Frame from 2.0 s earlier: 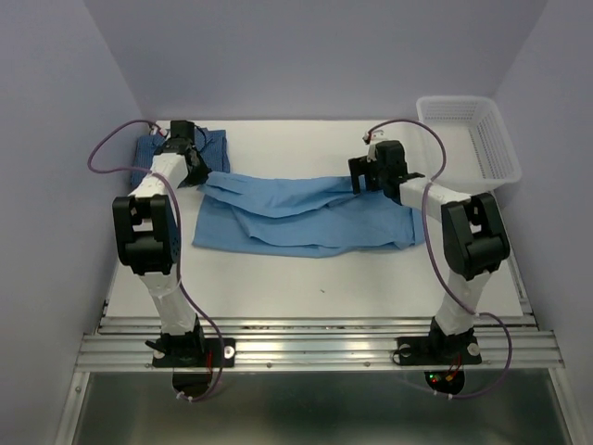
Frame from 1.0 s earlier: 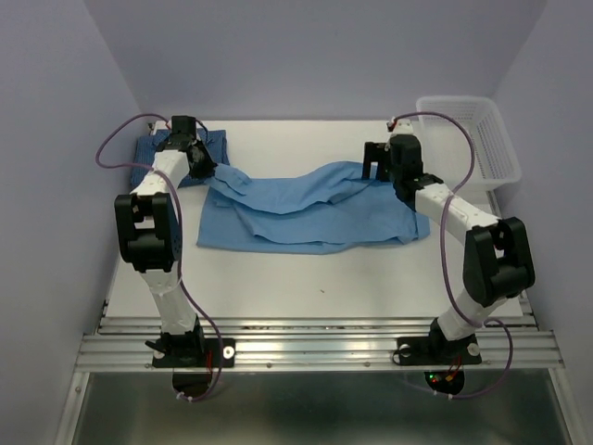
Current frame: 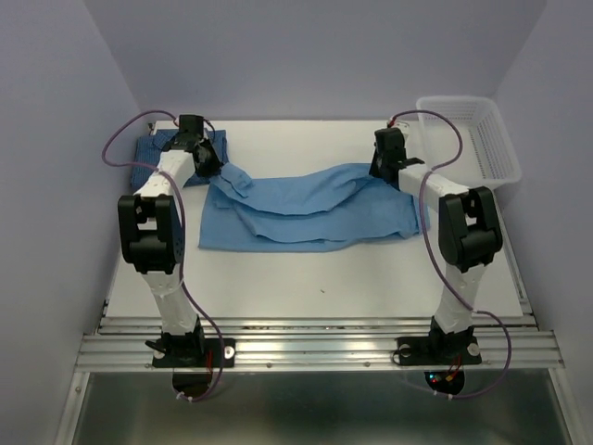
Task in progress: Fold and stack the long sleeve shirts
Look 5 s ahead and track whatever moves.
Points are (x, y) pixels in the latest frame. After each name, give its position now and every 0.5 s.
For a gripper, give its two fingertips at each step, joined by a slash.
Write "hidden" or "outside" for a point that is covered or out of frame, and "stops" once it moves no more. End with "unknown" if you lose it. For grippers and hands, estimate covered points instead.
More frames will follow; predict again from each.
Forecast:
light blue long sleeve shirt: (313, 210) (335, 204) (334, 213) (333, 212) (334, 212) (334, 213) (329, 214) (329, 214) (329, 214) (310, 217) (302, 218)
robot's left gripper: (219, 172)/(219, 172) (214, 167)/(214, 167) (227, 180)/(227, 180) (219, 177)/(242, 168) (237, 156)/(263, 148) (252, 182)/(275, 175) (243, 182)/(267, 174) (233, 201)/(259, 192) (270, 217)/(270, 217) (234, 202)/(237, 201) (278, 200)/(295, 201)
robot's right gripper: (380, 168)/(380, 168) (411, 173)/(411, 173) (407, 181)/(407, 181) (390, 175)/(419, 175) (372, 165)/(398, 165) (380, 187)/(405, 191) (373, 189)/(396, 189) (365, 169)/(390, 165) (366, 173)/(392, 170) (369, 175)/(396, 173) (373, 178)/(400, 176)

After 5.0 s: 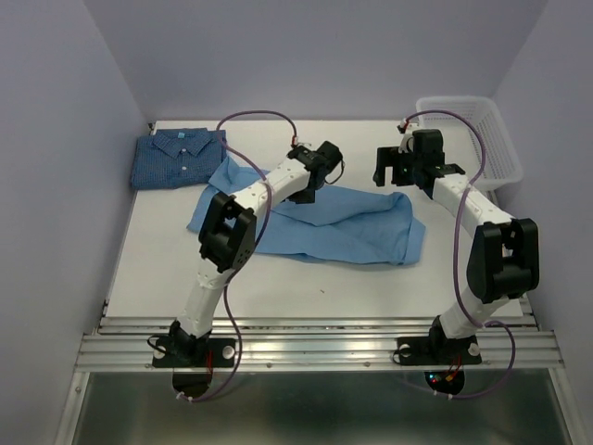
robot's left gripper: (277, 200)/(296, 201) (207, 212)/(234, 198) (232, 224)/(235, 222) (239, 189)/(239, 189) (279, 198)/(279, 198) (289, 196)/(316, 200) (244, 198)/(271, 189) (267, 206)/(280, 202) (257, 195)/(257, 195) (217, 199)/(217, 199) (195, 199)/(223, 190)
robot's right gripper: (373, 178)/(400, 176) (370, 179)/(396, 176) (369, 179)/(395, 176) (370, 179)/(396, 176) (372, 180)/(398, 178) (372, 180)/(399, 178) (371, 184)/(397, 182) (370, 185)/(396, 182) (370, 185)/(396, 182) (372, 187)/(399, 184) (371, 192)/(398, 191)

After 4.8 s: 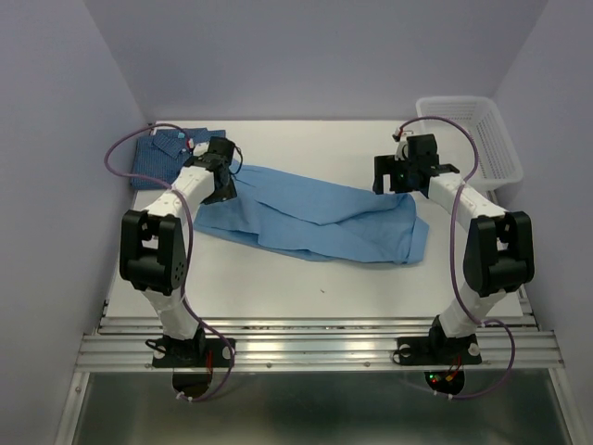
light blue long sleeve shirt: (309, 217) (309, 217) (309, 216) (310, 215) (311, 216) (311, 217) (315, 218) (307, 227) (314, 232) (329, 238) (336, 241)
robot's left gripper: (193, 207)/(221, 199) (212, 191)/(240, 182) (225, 217)/(251, 208) (214, 220)/(240, 212) (206, 227)/(233, 218) (221, 168)/(248, 157) (238, 181)/(263, 173) (226, 206)/(251, 198) (255, 255)/(283, 247) (301, 275)/(329, 276) (270, 213)/(297, 206)
robot's right gripper: (372, 189)/(399, 186) (396, 217)/(425, 227) (408, 247)/(425, 257) (429, 250)/(429, 250) (432, 241)/(442, 247) (384, 177)/(411, 185) (357, 176)/(382, 182) (360, 187)/(385, 193) (314, 149)/(335, 152) (304, 155)/(324, 155) (341, 181)/(367, 183)

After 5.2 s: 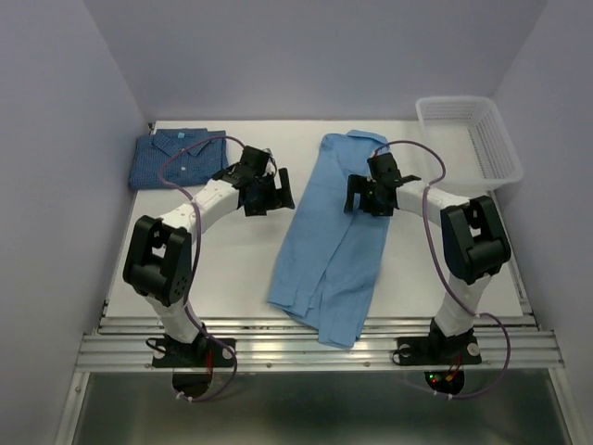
light blue long sleeve shirt: (336, 241) (332, 219) (329, 214) (332, 231) (332, 232) (332, 232) (332, 232) (332, 232) (332, 231) stops
robot's left gripper: (267, 213)/(294, 206) (264, 250)/(289, 242) (290, 269)/(293, 268) (298, 299)/(302, 298) (282, 286)/(309, 280) (276, 262)/(304, 258) (272, 270)/(300, 266) (253, 166)/(279, 158) (260, 149)/(284, 143) (275, 150)/(291, 146) (286, 148)/(286, 148)
robot's right gripper: (345, 210)/(371, 214) (320, 172)/(344, 174) (346, 185)/(372, 190) (367, 258)/(394, 267) (363, 266)/(389, 271) (368, 256)/(395, 260) (367, 252)/(395, 258) (343, 150)/(370, 153) (336, 153)/(361, 150) (336, 149)/(361, 145) (333, 149)/(358, 144)

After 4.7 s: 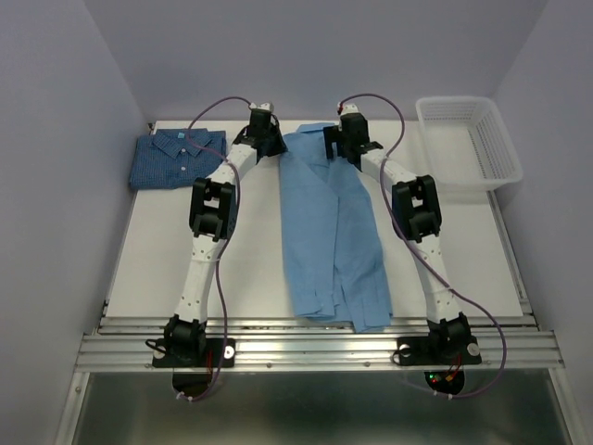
light blue long sleeve shirt: (332, 228) (332, 226) (332, 224) (333, 222) (333, 222) (332, 224) (330, 226) (330, 226) (331, 226) (330, 216) (329, 202)
robot's left gripper: (284, 150)/(286, 149) (284, 148)/(284, 148) (284, 148)/(284, 148) (279, 148)/(291, 144) (273, 145)/(295, 139) (284, 178)/(307, 173) (280, 222)/(303, 216) (275, 287)/(299, 278) (297, 312)/(314, 305) (309, 305)/(310, 304) (318, 273)/(318, 273)
robot's right gripper: (330, 149)/(355, 145) (340, 147)/(365, 142) (357, 144)/(382, 138) (358, 144)/(382, 134) (342, 137)/(368, 130) (334, 188)/(357, 187) (339, 197)/(362, 198) (366, 264)/(392, 271) (363, 299)/(388, 311) (369, 313)/(372, 314) (367, 263)/(367, 263)

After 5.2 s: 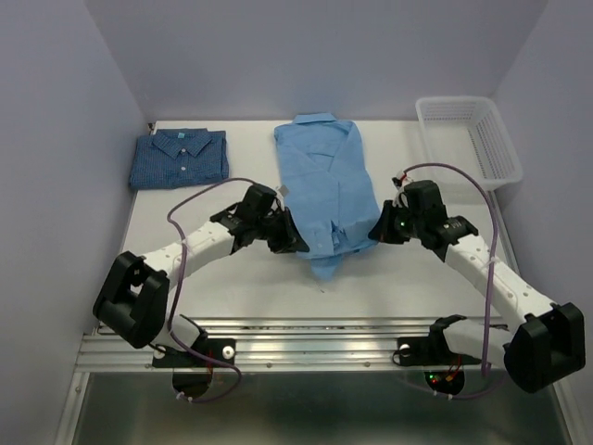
light blue long sleeve shirt: (325, 193) (326, 173) (325, 172) (325, 172) (324, 172) (324, 172) (324, 172) (315, 188) (292, 214) (271, 230) (270, 230)
robot's left gripper: (309, 250)/(309, 250) (311, 188)/(312, 188) (306, 179)/(307, 179) (304, 172)/(311, 169) (282, 143)/(302, 135) (275, 181)/(296, 174) (277, 215)/(298, 208) (272, 224)/(293, 216) (239, 233)/(263, 220) (223, 260)/(243, 240) (203, 260)/(222, 237)
robot's right gripper: (369, 235)/(369, 235) (359, 184)/(359, 184) (349, 174)/(349, 174) (343, 167)/(346, 168) (327, 142)/(352, 144) (331, 180)/(355, 180) (311, 171)/(332, 173) (320, 190)/(341, 194) (260, 235)/(276, 234) (267, 177)/(288, 175) (280, 198)/(287, 198)

